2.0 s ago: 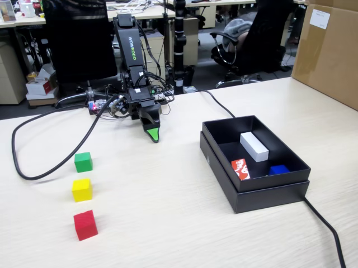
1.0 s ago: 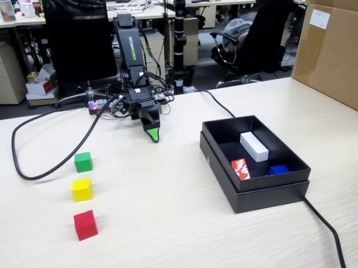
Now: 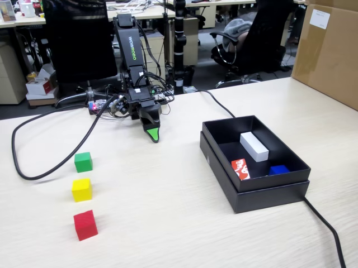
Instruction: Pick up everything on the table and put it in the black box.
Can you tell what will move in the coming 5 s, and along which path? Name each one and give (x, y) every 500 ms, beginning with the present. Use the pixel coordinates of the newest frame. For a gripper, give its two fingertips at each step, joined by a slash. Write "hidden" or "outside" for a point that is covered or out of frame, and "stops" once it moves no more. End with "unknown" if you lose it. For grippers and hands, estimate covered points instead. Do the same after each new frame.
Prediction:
green cube: (83, 162) (83, 162) (83, 162) (83, 162) (83, 162) (83, 162) (83, 162) (84, 161) (117, 127) (175, 95) (230, 99)
black robot gripper: (156, 141)/(157, 126) (157, 141)/(158, 126) (144, 130)/(147, 126) (110, 120)/(107, 122) (101, 136)/(98, 143) (92, 152)/(89, 164) (84, 159)/(78, 175) (84, 162)/(80, 172) (117, 127)/(116, 135) (172, 99)/(180, 102) (227, 103)/(240, 106)

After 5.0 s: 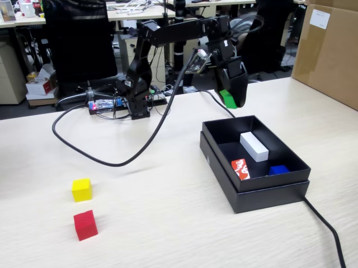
green cube: (230, 99) (230, 121) (230, 144) (230, 157) stops
yellow cube: (82, 190) (82, 190) (82, 190) (82, 190) (82, 190) (82, 190) (82, 190) (82, 189) (113, 163) (165, 121) (195, 124)
black robot gripper: (227, 103)/(240, 106) (227, 90)/(241, 85) (227, 78)/(241, 64) (201, 79)/(213, 60) (123, 130)/(118, 132) (98, 161)/(85, 174) (91, 177)/(77, 193) (86, 185)/(76, 200) (114, 163)/(110, 174) (163, 124)/(166, 131) (183, 117)/(189, 121)

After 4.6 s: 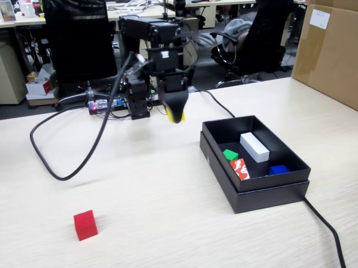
yellow cube: (175, 113) (200, 127) (224, 142) (244, 154) stops
black robot gripper: (172, 116)/(177, 122) (185, 117)/(192, 121) (198, 119)/(207, 119) (194, 128)/(201, 127) (120, 169)/(110, 174) (88, 201)/(73, 212) (86, 213)/(73, 227) (88, 214)/(78, 227) (85, 207)/(80, 217) (83, 202)/(77, 213) (89, 215)/(83, 226)

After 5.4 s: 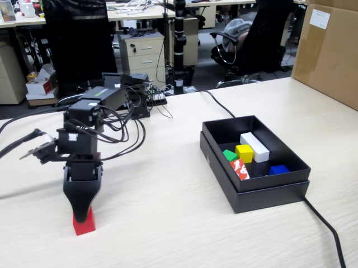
red cube: (84, 220) (83, 219) (84, 214) (88, 201) (108, 183) (158, 160) (209, 137) (225, 145) (224, 142) stops
black robot gripper: (86, 212)/(81, 222) (86, 212)/(79, 223) (84, 211)/(78, 223) (88, 204)/(84, 213) (109, 187)/(106, 195) (157, 162)/(160, 170) (205, 138)/(215, 145) (219, 134)/(233, 142) (218, 116)/(238, 113) (171, 129)/(182, 120) (162, 135)/(170, 124)

